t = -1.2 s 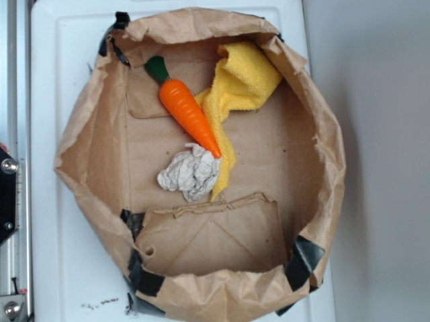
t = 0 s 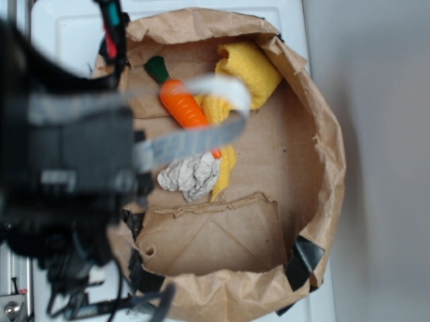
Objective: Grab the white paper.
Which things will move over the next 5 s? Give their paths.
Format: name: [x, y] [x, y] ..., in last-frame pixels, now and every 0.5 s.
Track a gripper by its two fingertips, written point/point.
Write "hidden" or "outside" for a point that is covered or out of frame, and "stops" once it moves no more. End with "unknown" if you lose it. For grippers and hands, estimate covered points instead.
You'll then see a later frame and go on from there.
crumpled white paper: [191, 172] [191, 172] [191, 172] [191, 172] [191, 172] [194, 167] [198, 161] hidden hidden hidden hidden
orange toy carrot: [183, 108] [183, 108] [183, 108] [183, 108] [183, 108] [186, 106] [192, 101] [195, 97] [195, 97] hidden hidden
yellow cloth: [235, 98] [235, 98] [235, 98] [235, 98] [235, 98] [236, 97] [240, 93] stops
black robot gripper: [91, 263]/[84, 178] [113, 221]/[99, 138] [130, 219]/[116, 138] [168, 208]/[154, 138] [190, 197]/[177, 139] [187, 195]/[173, 141] [199, 191]/[181, 139] [213, 187]/[191, 140] [212, 193]/[186, 148] [207, 201]/[177, 154] [196, 190]/[169, 142]

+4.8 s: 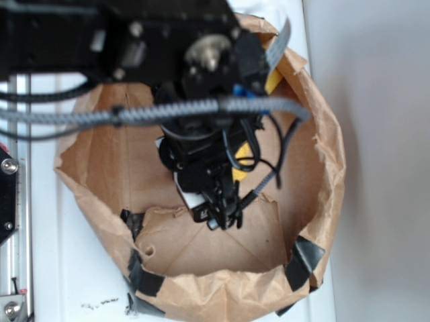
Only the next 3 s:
crumpled white paper: hidden [204, 165] [204, 165] [211, 165] [218, 167] [216, 173] [206, 185]
black robot gripper: [193, 192]/[165, 145] [200, 187]/[174, 139] [212, 182]/[182, 133] [224, 180]/[191, 136] [227, 183]/[201, 150] [222, 190]/[203, 163] [212, 209]/[193, 173]

